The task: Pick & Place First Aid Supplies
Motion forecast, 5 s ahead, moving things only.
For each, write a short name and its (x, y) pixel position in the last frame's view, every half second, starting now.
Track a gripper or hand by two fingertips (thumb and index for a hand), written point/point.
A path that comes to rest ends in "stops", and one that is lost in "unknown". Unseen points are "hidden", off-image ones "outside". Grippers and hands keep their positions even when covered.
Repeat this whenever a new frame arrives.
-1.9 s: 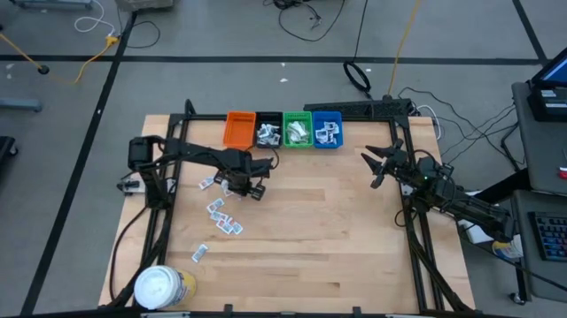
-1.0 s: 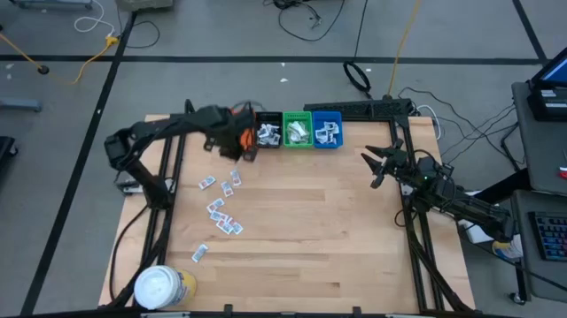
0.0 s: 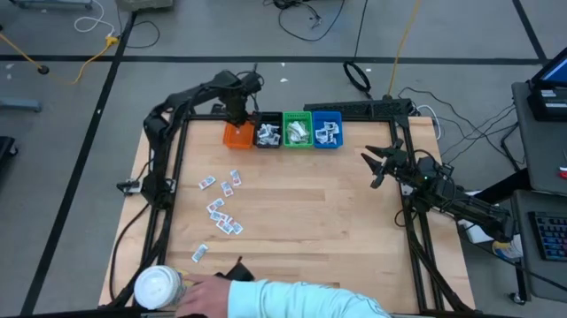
small white first aid packet: (206, 183) (206, 183) (206, 183) (206, 183) (206, 183) (206, 183) (206, 183) (206, 184) (207, 184) (212, 170) (219, 148)
human hand: (197, 316)/(175, 314) (202, 316)/(178, 312) (197, 316)/(177, 312) (190, 316)/(175, 313) outside outside outside outside outside outside (152, 316)/(136, 312)
robot's left gripper: (238, 128)/(238, 128) (237, 129)/(241, 130) (235, 128)/(245, 130) (243, 132)/(250, 137) (216, 158)/(224, 164) (204, 172)/(212, 177) (204, 178)/(213, 184) (208, 180)/(215, 185) (214, 182)/(214, 182) (218, 167)/(218, 167) (222, 146)/(222, 146)

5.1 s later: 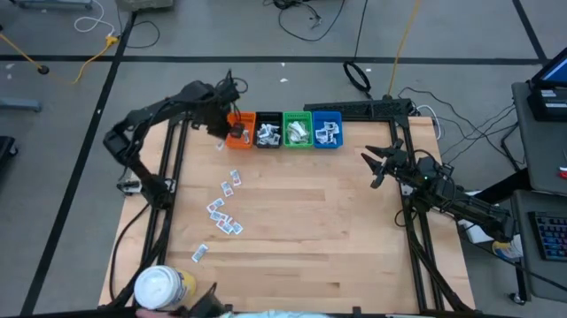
small white first aid packet: (221, 144) (228, 126) (236, 131) (238, 133) stops
human hand: (152, 316)/(136, 312) (167, 316)/(148, 312) (195, 316)/(175, 304) (196, 316)/(176, 304) (191, 316)/(171, 306) (185, 316)/(167, 308) outside outside outside outside outside
robot's left gripper: (224, 139)/(224, 139) (230, 119)/(230, 119) (240, 125)/(241, 125) (239, 129)/(246, 130) (234, 123)/(245, 123) (230, 129)/(239, 130) (225, 164)/(239, 166) (228, 175)/(245, 177) (233, 177)/(246, 178) (238, 178)/(241, 179) (237, 175)/(237, 175)

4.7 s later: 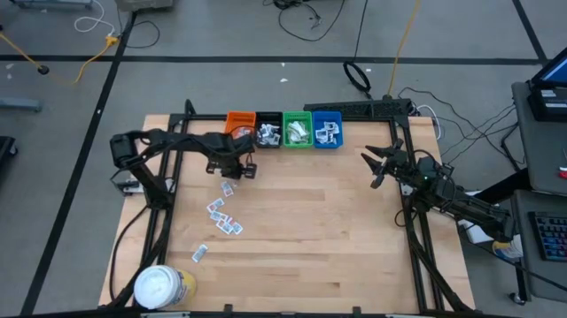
small white first aid packet: (233, 181) (229, 170) (228, 147) (232, 133) (237, 133) (237, 134) (237, 135) hidden (237, 135) stops
human hand: outside outside (165, 316)/(149, 307) (176, 316)/(158, 310) (187, 316)/(166, 312) (183, 316)/(163, 313) (172, 316)/(154, 315) outside outside outside outside
robot's left gripper: (239, 179)/(239, 179) (233, 171)/(233, 171) (230, 148)/(230, 148) (230, 128)/(230, 128) (238, 131)/(239, 131) (236, 132)/(245, 132) (234, 126)/(246, 126) (230, 156)/(242, 156) (218, 186)/(231, 186) (222, 190)/(235, 190) (222, 190)/(234, 191)

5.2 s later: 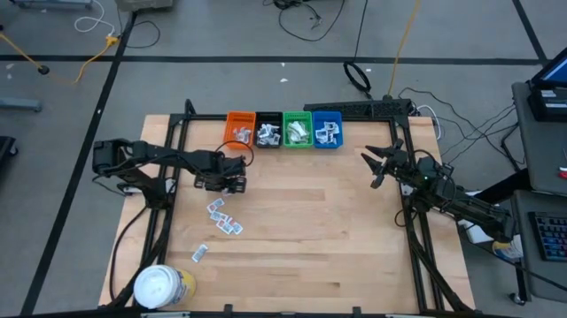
small white first aid packet: (226, 190) (222, 190) (221, 184) (225, 168) (231, 145) (235, 134) (237, 136) stops
robot's left gripper: (223, 190)/(233, 191) (224, 191)/(225, 191) (222, 186)/(222, 186) (226, 169)/(226, 169) (232, 144)/(232, 144) (235, 128)/(235, 128) (237, 136)/(238, 136) (238, 135)/(247, 136) (251, 145)/(257, 154) (240, 173)/(247, 183) (225, 189)/(236, 195)

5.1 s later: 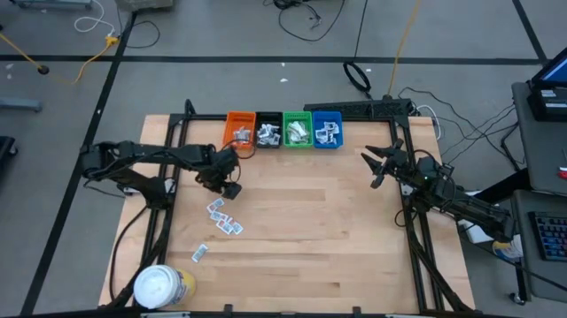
small white first aid packet: (215, 205) (214, 206) (214, 206) (215, 203) (217, 195) (219, 185) (221, 174) (231, 143) (237, 132) stops
human hand: outside outside outside outside outside outside outside (173, 316)/(157, 313) (179, 316)/(155, 315) (190, 316)/(158, 315) (181, 316)/(156, 315)
robot's left gripper: (223, 192)/(234, 198) (215, 202)/(227, 207) (215, 203)/(219, 205) (217, 203)/(217, 203) (220, 194)/(220, 194) (219, 188)/(219, 188) (222, 170)/(222, 170) (230, 142)/(230, 142) (237, 128)/(237, 128) (239, 129)/(240, 130) (236, 129)/(245, 130)

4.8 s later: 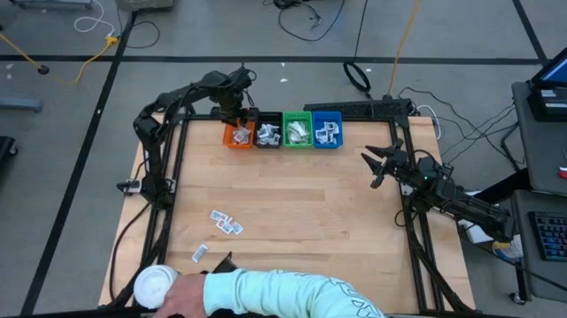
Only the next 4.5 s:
small white first aid packet: (199, 253) (199, 253) (199, 253) (199, 253) (199, 253) (199, 253) (199, 254) (203, 249) (219, 224) (225, 212)
robot's left gripper: (237, 128)/(244, 128) (235, 143)/(245, 143) (223, 173)/(234, 173) (219, 200)/(230, 202) (205, 230)/(215, 234) (195, 246)/(205, 253) (198, 250)/(207, 257) (207, 248)/(207, 249) (221, 219)/(222, 219) (231, 192)/(231, 192)

